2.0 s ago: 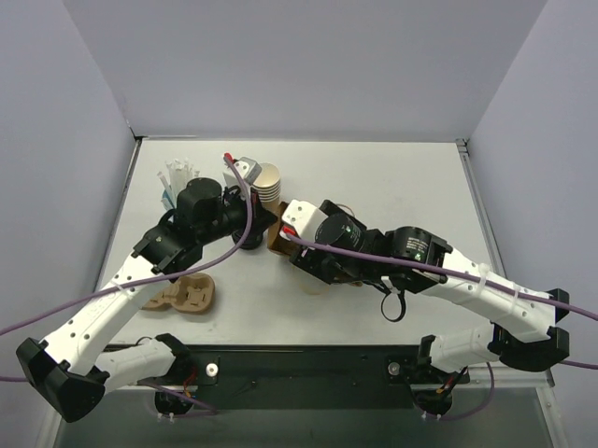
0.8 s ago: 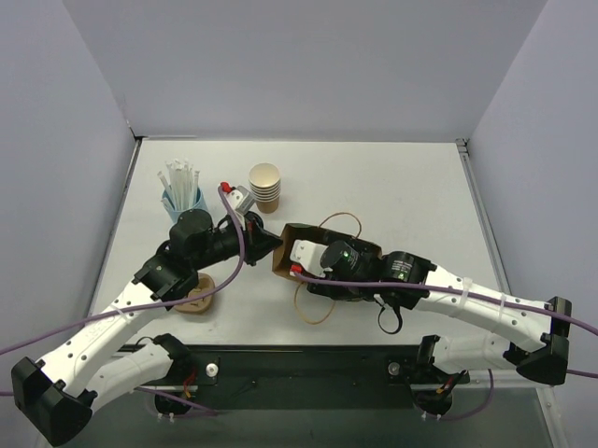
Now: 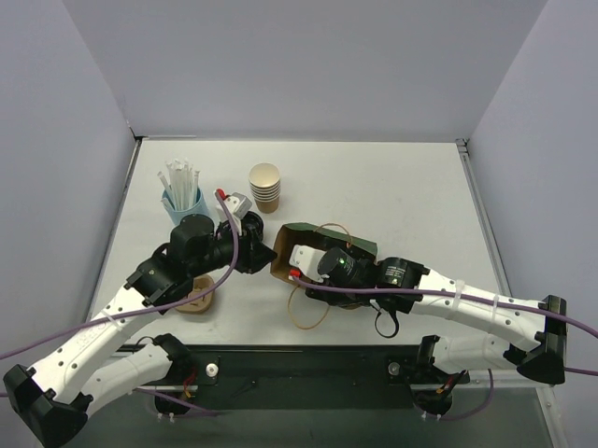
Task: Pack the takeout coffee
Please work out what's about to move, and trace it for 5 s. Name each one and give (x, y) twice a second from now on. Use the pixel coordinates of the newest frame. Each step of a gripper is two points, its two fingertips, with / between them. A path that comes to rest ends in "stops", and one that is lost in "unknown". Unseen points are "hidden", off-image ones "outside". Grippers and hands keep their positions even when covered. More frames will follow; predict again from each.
green paper bag: (324, 259) (330, 262) (334, 260) (333, 261) (334, 258) (335, 258) (336, 258) (335, 255) stops
left gripper: (277, 254)/(277, 257) (284, 261)/(284, 264) (286, 266)/(286, 269) (288, 266)/(288, 269) (285, 270)/(285, 272) (288, 270)/(288, 273) (289, 271)/(289, 273) stops
right gripper: (318, 260)/(307, 285) (316, 260)/(307, 284) (319, 257)/(312, 282) (315, 256)/(309, 281) (330, 249)/(319, 273) (329, 250)/(319, 274) (329, 248)/(318, 272) (329, 244)/(314, 265) (330, 240)/(312, 261) (333, 239)/(315, 260) (331, 235)/(312, 256)

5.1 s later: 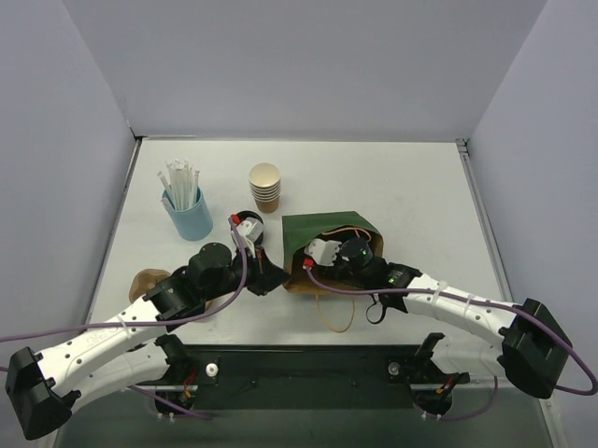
right gripper: (331, 234)/(311, 255) (332, 231)/(309, 248) (332, 229)/(309, 247) (332, 228)/(309, 246) (332, 227)/(310, 245) (335, 227)/(312, 245) (339, 229)/(317, 246) (342, 229)/(320, 246) (345, 228)/(322, 246) (349, 228)/(326, 246) (352, 230)/(329, 248)

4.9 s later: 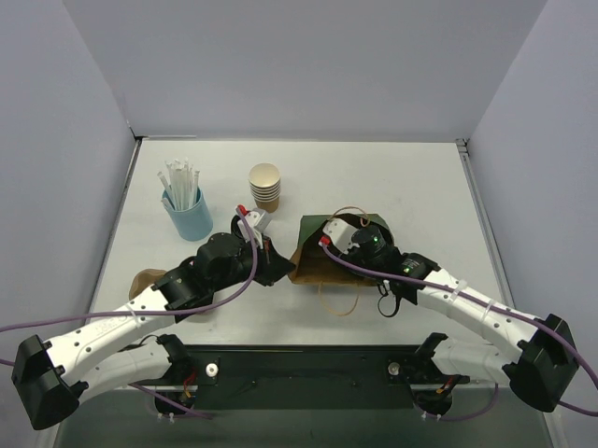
green paper bag: (343, 250) (340, 249) (342, 247) (338, 245) (335, 242) (338, 240) (340, 237) (339, 237) (339, 247) (340, 251) (339, 245)
left gripper: (296, 266)/(296, 269) (296, 267)/(296, 270) (297, 265)/(297, 268) (297, 264)/(297, 267) (297, 263)/(297, 266) (297, 261)/(297, 264) (297, 258)/(297, 261) (294, 258)/(294, 261) (293, 258)/(293, 261) (293, 256)/(293, 259) (292, 241)/(292, 246)
right gripper: (352, 231)/(329, 248) (352, 230)/(330, 247) (350, 227)/(327, 245) (340, 223)/(317, 242) (338, 221)/(314, 240) (343, 219)/(318, 238) (343, 218)/(320, 237) (344, 224)/(323, 243) (339, 236)/(320, 254) (337, 229)/(317, 246) (335, 214)/(313, 229)

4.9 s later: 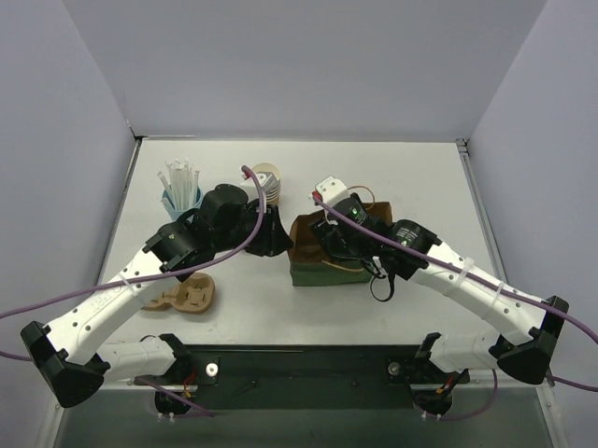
left gripper: (293, 244)/(292, 247) (276, 217)/(286, 230) (264, 187)/(285, 220) (259, 179)/(283, 212) (243, 173)/(262, 202) (212, 147)/(226, 191) (165, 142)/(186, 180) (140, 157)/(161, 183) (148, 172)/(166, 188) (160, 188)/(174, 201) (164, 187)/(177, 199)
right gripper: (335, 217)/(313, 232) (342, 196)/(318, 204) (351, 187)/(322, 194) (379, 183)/(340, 185) (414, 192)/(372, 190) (431, 238)/(394, 244) (435, 264)/(402, 268) (429, 268)/(398, 270) (425, 269)/(395, 271) stops

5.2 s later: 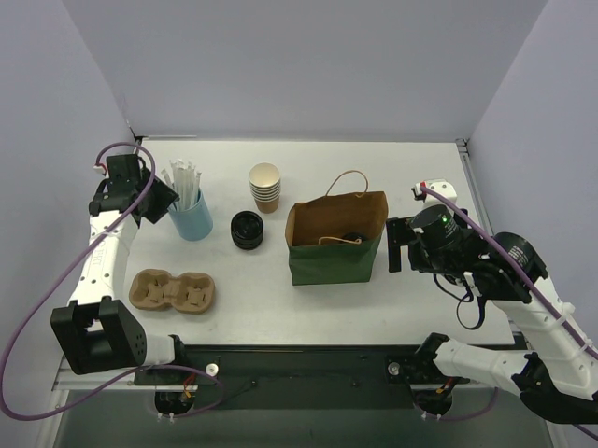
white wrapped straw: (177, 197) (175, 199) (168, 177) (168, 154) (231, 164) (309, 186) (314, 181) (314, 203) (309, 216) hidden hidden
left gripper: (166, 186)/(178, 198) (168, 195)/(169, 199) (157, 177)/(158, 181) (152, 158)/(153, 161) (207, 165)/(207, 169) (278, 183)/(278, 186) (277, 181)/(277, 185) (279, 200)/(279, 204) (271, 200)/(278, 213) (249, 178)/(278, 215) (234, 179)/(273, 218)
right gripper: (423, 269)/(394, 272) (423, 268)/(394, 271) (423, 262)/(394, 264) (423, 254)/(393, 256) (424, 252)/(394, 254) (425, 250)/(395, 250) (425, 250)/(395, 250) (425, 250)/(395, 250) (423, 250)/(393, 249) (419, 249)/(389, 244) (420, 253)/(391, 247)

